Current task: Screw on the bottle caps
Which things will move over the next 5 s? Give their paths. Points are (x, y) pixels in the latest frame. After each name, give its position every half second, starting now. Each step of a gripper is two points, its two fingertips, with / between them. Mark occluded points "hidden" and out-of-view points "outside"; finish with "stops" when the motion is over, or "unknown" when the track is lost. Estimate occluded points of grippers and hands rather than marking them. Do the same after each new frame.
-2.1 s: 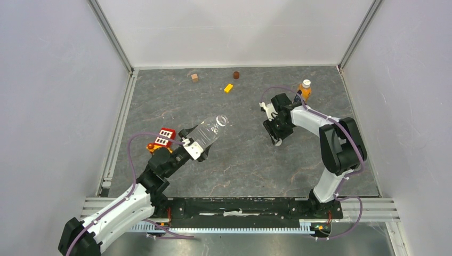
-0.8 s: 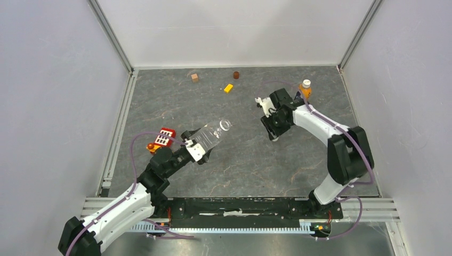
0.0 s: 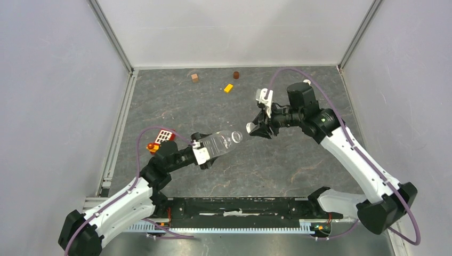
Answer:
clear plastic bottle: (220, 143) (221, 144) (222, 145) (222, 147) (222, 148) (221, 141) (219, 133) (219, 129) stops
white bottle cap: (251, 127) (245, 133) (242, 139) (242, 141) (242, 141) (239, 133) (239, 122) (239, 117) stops
robot's left gripper: (212, 135)/(220, 154) (217, 136)/(223, 156) (217, 137)/(223, 156) (218, 139)/(223, 159) (219, 139)/(224, 159) (217, 133)/(224, 152) (215, 125)/(225, 144) (217, 120)/(227, 140) stops
robot's right gripper: (250, 132)/(252, 124) (245, 137)/(245, 128) (244, 143)/(244, 134) (244, 145)/(243, 136) (243, 146)/(242, 137) (238, 138)/(237, 129) (238, 126)/(238, 117) (239, 121)/(240, 112) (238, 122)/(238, 113) (237, 123)/(238, 114) (237, 119)/(238, 111)

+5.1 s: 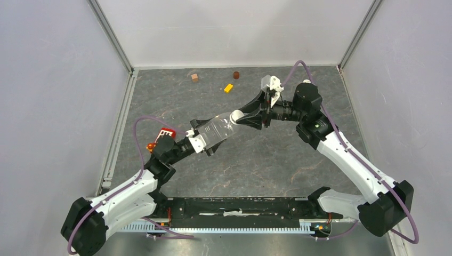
clear plastic bottle: (218, 129) (220, 125) (221, 122) (222, 117) (225, 111) (227, 107) (228, 106) (229, 107) (213, 103) (217, 117) (223, 134)
white bottle cap: (237, 115) (239, 112) (239, 108) (238, 104) (240, 98) (242, 93) (242, 91) (244, 93) (223, 86) (230, 103) (240, 124)
robot's left gripper: (216, 120)/(226, 138) (216, 117)/(227, 135) (218, 114)/(229, 132) (216, 111)/(229, 128) (215, 107)/(229, 123) (216, 104)/(231, 117) (216, 102)/(231, 114) (218, 105)/(234, 117) (204, 104)/(221, 115) (214, 118)/(223, 135) (222, 128)/(226, 148)
robot's right gripper: (237, 119)/(238, 111) (238, 115)/(241, 108) (238, 111)/(241, 104) (237, 105)/(241, 101) (238, 100)/(243, 98) (240, 93)/(245, 93) (240, 90)/(247, 92) (232, 95)/(246, 97) (243, 116)/(257, 107) (249, 113)/(259, 88) (248, 123)/(248, 100)

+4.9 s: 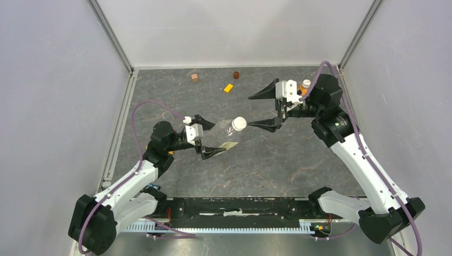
clear plastic bottle: (223, 134) (225, 134) (226, 133) (226, 131) (228, 122) (231, 114) (236, 113) (223, 120) (226, 135) stops
white bottle cap: (239, 124) (242, 124) (242, 123) (243, 121) (242, 112) (244, 103) (251, 104) (239, 115) (243, 133) (244, 138) (243, 139)
robot's left gripper: (222, 128)/(226, 148) (224, 128)/(227, 148) (225, 128)/(228, 148) (226, 126)/(228, 146) (226, 119)/(232, 139) (225, 106)/(238, 121) (225, 106)/(238, 121) (211, 117)/(218, 135) (218, 129)/(218, 149) stops
robot's right gripper: (248, 122)/(249, 98) (247, 126)/(246, 108) (245, 127)/(243, 111) (243, 125)/(241, 113) (240, 119)/(240, 109) (242, 102)/(248, 96) (244, 101)/(257, 96) (251, 123)/(263, 100) (251, 140)/(251, 121) (246, 144)/(244, 129) (244, 146)/(242, 134)

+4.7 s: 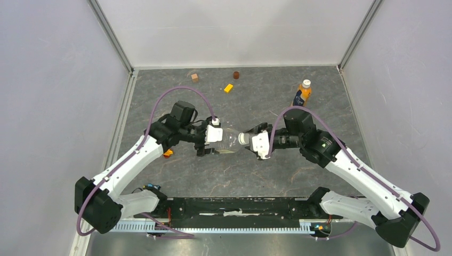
clear plastic bottle: (226, 139) (225, 138) (226, 132) (228, 131) (227, 138) (227, 145) (227, 145) (227, 144) (225, 139) (227, 130) (228, 133)
white bottle cap: (244, 139) (243, 138) (243, 134) (245, 129) (245, 137) (245, 144) (245, 144) (245, 143) (242, 138) (243, 125) (242, 127)
robot's left gripper: (220, 132)/(219, 152) (219, 131)/(218, 152) (217, 123)/(220, 142) (219, 119)/(224, 136) (216, 130)/(217, 150) (222, 138)/(219, 157) (223, 137)/(220, 157) (223, 137)/(220, 157) (219, 130)/(221, 149) (218, 121)/(224, 140) (225, 128)/(231, 147)
robot's right gripper: (245, 147)/(242, 133) (243, 146)/(242, 136) (239, 137)/(243, 129) (238, 129)/(250, 113) (250, 145)/(250, 123) (249, 149)/(248, 131) (247, 150)/(245, 137) (245, 150)/(244, 139) (239, 142)/(240, 133) (236, 132)/(242, 117) (244, 134)/(248, 113)

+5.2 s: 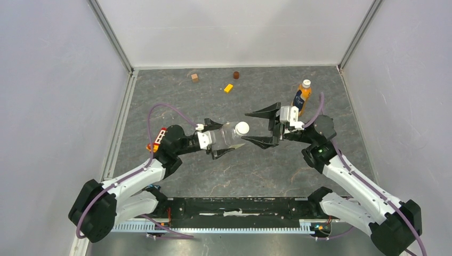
clear plastic bottle: (228, 135) (230, 134) (231, 133) (232, 131) (233, 131) (233, 130) (236, 125) (237, 122) (236, 123) (246, 122) (277, 117)
white bottle cap: (242, 128) (243, 127) (244, 126) (245, 124) (246, 123) (246, 121) (247, 116) (248, 112) (245, 111) (254, 109) (281, 101)
robot's left gripper: (230, 127)/(234, 147) (232, 125)/(236, 146) (233, 125)/(237, 146) (234, 124)/(238, 145) (235, 124)/(238, 145) (235, 123)/(238, 144) (237, 117)/(246, 136) (230, 115)/(244, 130) (229, 118)/(244, 132) (230, 120)/(245, 135) (207, 121)/(225, 133)
robot's right gripper: (242, 135)/(245, 114) (239, 135)/(240, 117) (239, 131)/(240, 117) (238, 129)/(238, 116) (237, 127)/(239, 112) (237, 125)/(239, 114) (235, 119)/(238, 108) (239, 111)/(248, 100) (239, 112)/(247, 103) (248, 110)/(255, 104) (278, 102)/(286, 99)

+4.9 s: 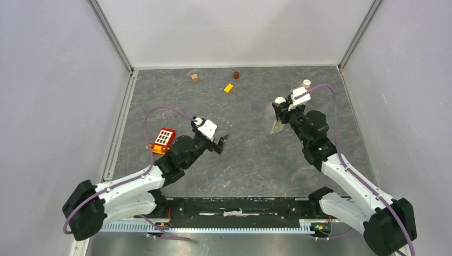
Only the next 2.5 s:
clear plastic bottle: (276, 117) (287, 116) stops
white bottle cap: (280, 101) (292, 100) stops
robot's left gripper: (211, 120)/(228, 133) (193, 125)/(211, 136) (190, 128)/(209, 139) (174, 122)/(195, 132) (154, 122)/(178, 131) (145, 133)/(169, 139)
robot's right gripper: (275, 102)/(283, 98) (288, 101)/(297, 99) (284, 105)/(302, 102) (298, 99)/(322, 98) (327, 110)/(354, 114) (327, 119)/(355, 122)

